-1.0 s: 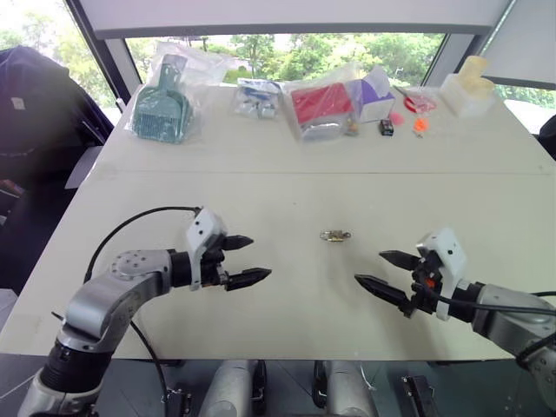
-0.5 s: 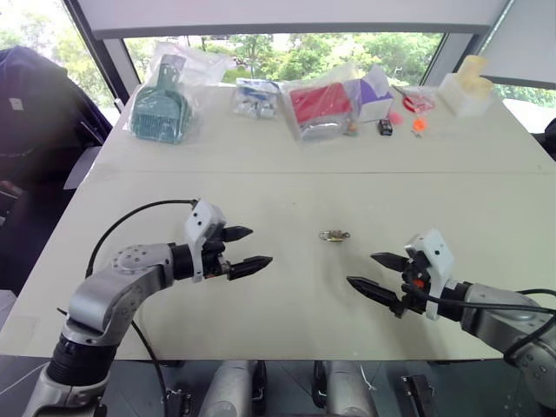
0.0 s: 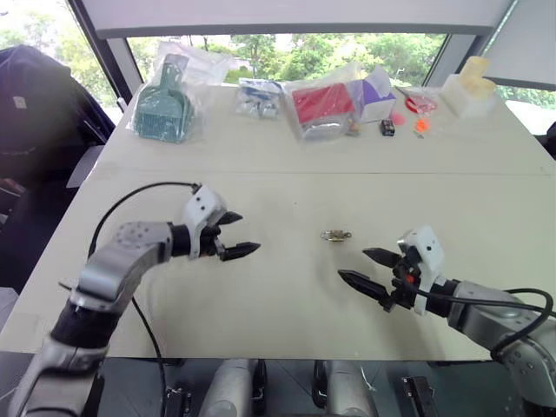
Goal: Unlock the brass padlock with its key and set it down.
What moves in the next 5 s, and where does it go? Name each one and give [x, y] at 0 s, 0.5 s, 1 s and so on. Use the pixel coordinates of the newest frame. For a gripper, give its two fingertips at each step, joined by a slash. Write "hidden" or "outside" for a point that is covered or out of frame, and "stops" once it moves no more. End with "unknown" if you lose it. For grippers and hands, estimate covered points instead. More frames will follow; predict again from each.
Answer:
brass padlock: [333, 235] [333, 235] [333, 236] [330, 219] [323, 190] [325, 189] [328, 187] [331, 183] [333, 178] [331, 181] [342, 189]
small silver key: [347, 235] [347, 235] [347, 236] [344, 218] [337, 188] [341, 186] [345, 184] [349, 179] [352, 175] [350, 178] [361, 189]
left gripper: [243, 217]/[261, 245] [308, 218]/[315, 246] [337, 224]/[341, 247] [335, 214]/[337, 226] [328, 185]/[330, 199] [332, 182]/[334, 198] [336, 178]/[337, 197] [341, 173]/[341, 191] [343, 167]/[343, 185] [341, 170]/[340, 187] [353, 180]/[347, 200]
right gripper: [362, 251]/[337, 271] [389, 247]/[357, 261] [402, 240]/[367, 249] [387, 224]/[355, 231] [367, 209]/[344, 213] [358, 197]/[343, 200] [349, 185]/[342, 187] [349, 177]/[345, 179] [354, 177]/[350, 179] [356, 181]/[351, 182] [347, 185]/[340, 191]

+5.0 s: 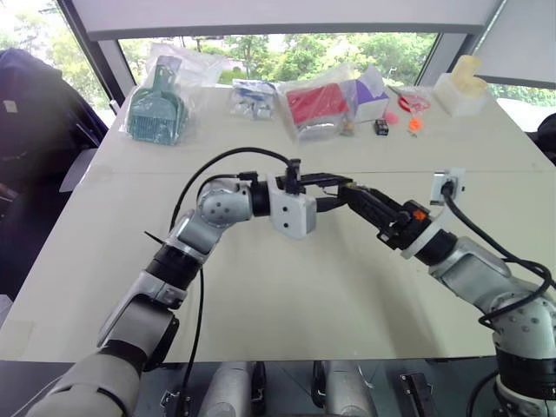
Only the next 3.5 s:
brass padlock: [342, 189] [343, 191] [345, 191] [344, 191] [338, 196] [330, 202] [319, 222] [314, 235]
small silver key: [361, 189] [363, 190] [365, 191] [362, 191] [356, 195] [345, 201] [317, 219] [302, 227]
left gripper: [353, 180]/[347, 200] [342, 177]/[340, 205] [327, 165]/[332, 203] [328, 156]/[334, 192] [331, 151]/[338, 187] [323, 153]/[333, 188] [285, 198]/[294, 228] [262, 230]/[270, 256]
right gripper: [347, 185]/[340, 191] [346, 188]/[340, 193] [348, 189]/[344, 192] [347, 189]/[342, 193] [341, 194]/[336, 197] [332, 200]/[328, 203] [317, 216]/[317, 222] [305, 226]/[309, 237]

